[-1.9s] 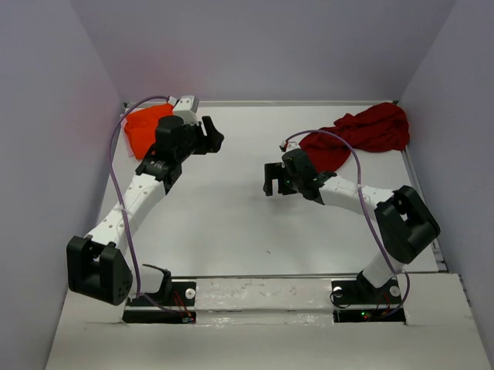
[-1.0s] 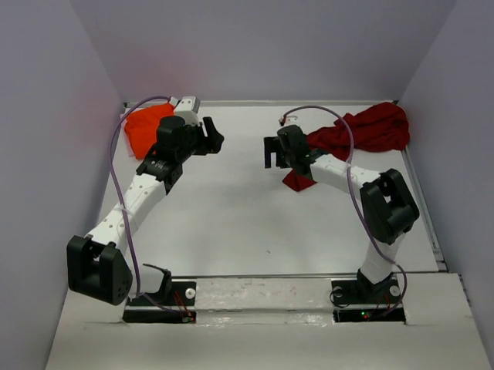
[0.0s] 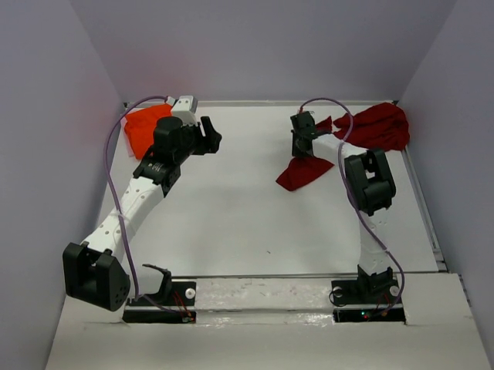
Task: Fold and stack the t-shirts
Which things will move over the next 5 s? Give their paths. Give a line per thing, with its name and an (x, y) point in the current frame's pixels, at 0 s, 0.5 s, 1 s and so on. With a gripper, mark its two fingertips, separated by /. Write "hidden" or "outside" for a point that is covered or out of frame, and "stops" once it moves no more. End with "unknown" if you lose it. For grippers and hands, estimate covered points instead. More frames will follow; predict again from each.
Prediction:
dark red t-shirt: (350, 142) (304, 166) (283, 182) stops
robot's right gripper: (299, 154)/(299, 154) (273, 157)/(273, 157) (251, 198)/(269, 192) (241, 182)/(259, 176) (242, 152)/(262, 147) (266, 164)/(285, 161) (269, 153)/(288, 150) (275, 153)/(293, 150) (282, 155)/(283, 155) (283, 155)/(283, 155) (287, 138)/(287, 138)

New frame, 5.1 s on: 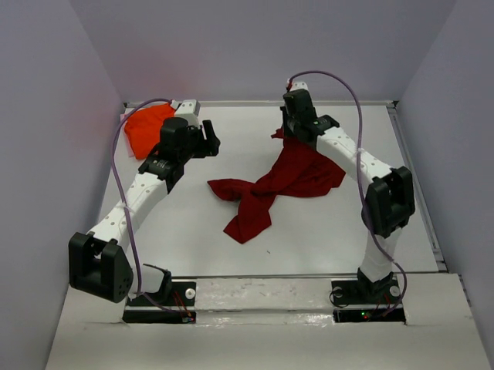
dark red t-shirt: (281, 180) (280, 173) (282, 173) (282, 173) (282, 173) (282, 173) (282, 173) (282, 173) (263, 165) (256, 159) (270, 161)
robot's left gripper: (202, 141)/(219, 141) (205, 142)/(222, 142) (219, 189)/(233, 185) (205, 176)/(219, 171) (198, 177)/(211, 169) (203, 182)/(215, 174) (207, 179)/(216, 174) (213, 177)/(213, 177) (192, 128)/(192, 128) (165, 127)/(165, 127) (136, 127)/(136, 127)
robot's right gripper: (290, 127)/(290, 127) (304, 106)/(304, 106) (310, 104)/(310, 104) (309, 107)/(309, 107) (307, 108)/(307, 108) (307, 108)/(307, 108) (307, 109)/(307, 109) (308, 110)/(308, 110) (322, 100)/(322, 100) (356, 88)/(356, 88) (406, 86)/(406, 86)

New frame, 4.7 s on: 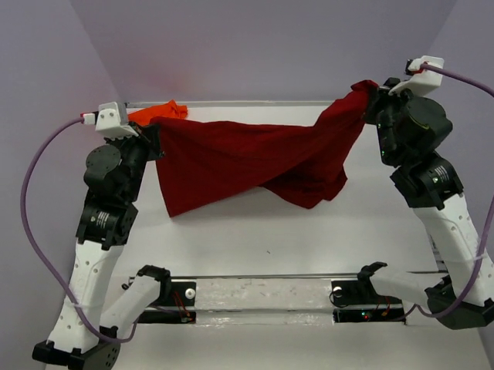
dark red t-shirt: (256, 155) (279, 165) (287, 175) (266, 167) (261, 116) (282, 148) (274, 173) (258, 174) (255, 175) (254, 178) (253, 181)
robot's left gripper: (155, 123)/(155, 123) (130, 129)/(130, 129) (134, 107)/(134, 107) (175, 100)/(175, 100) (145, 88)/(145, 88) (129, 117)/(129, 117) (149, 51)/(149, 51) (177, 98)/(177, 98) (189, 111)/(189, 111) (185, 119)/(185, 119) (179, 125)/(179, 125)
robot's right gripper: (375, 85)/(375, 85) (433, 85)/(433, 85) (477, 57)/(477, 57) (338, 70)/(338, 70) (380, 52)/(380, 52) (461, 86)/(461, 86) outside (323, 93)/(323, 93) (324, 113)/(324, 113) (325, 117)/(325, 117) (329, 129)/(329, 129)

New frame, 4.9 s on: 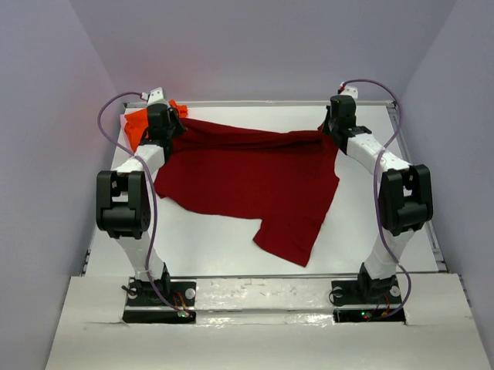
dark red t-shirt: (253, 180) (253, 184) (253, 187) (253, 187) (254, 186) (255, 186) (267, 183) (272, 180) (277, 178) stops
robot's left gripper: (179, 122)/(179, 122) (182, 139)/(182, 139) (176, 136)/(179, 135) (152, 114)/(166, 107) (156, 121)/(170, 114) (156, 118)/(170, 111) (152, 118)/(166, 110) (154, 118)/(168, 111) stops
robot's right gripper: (330, 125)/(330, 125) (324, 137)/(324, 137) (312, 138)/(332, 142) (287, 136)/(306, 138) (275, 145)/(294, 146) (286, 142)/(305, 146) (321, 133)/(339, 140) (331, 121)/(347, 130) (339, 120)/(354, 129) (268, 130)/(285, 132) (270, 152)/(288, 153)

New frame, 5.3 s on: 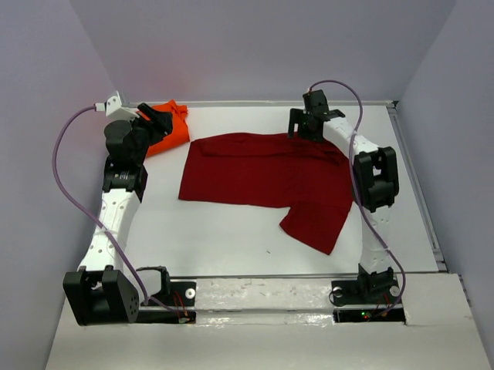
robot's left gripper: (156, 120)/(170, 112) (157, 119)/(170, 112) (157, 119)/(170, 112) (157, 119)/(170, 112) (160, 119)/(173, 113) (162, 120)/(175, 113) (162, 120)/(175, 113) (164, 121)/(176, 114) stops
robot's right gripper: (289, 137)/(307, 139) (295, 136)/(313, 138) (299, 137)/(317, 140) (312, 136)/(331, 138) (336, 128)/(355, 131) (355, 131)/(374, 135) (348, 122)/(367, 127) (318, 134)/(334, 138) (321, 134)/(338, 138) (331, 138)/(348, 140) (338, 147)/(343, 148)

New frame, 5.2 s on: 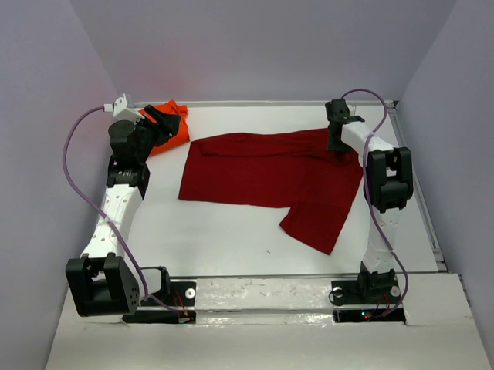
robot's right gripper: (337, 149)/(345, 150) (342, 151)/(342, 151) (348, 161)/(348, 161) (350, 168)/(352, 169) (337, 159)/(354, 162) (335, 147)/(352, 150) (335, 151)/(349, 153) (343, 153)/(343, 153) (352, 162)/(352, 162) (352, 170)/(361, 170) (346, 158)/(359, 159)

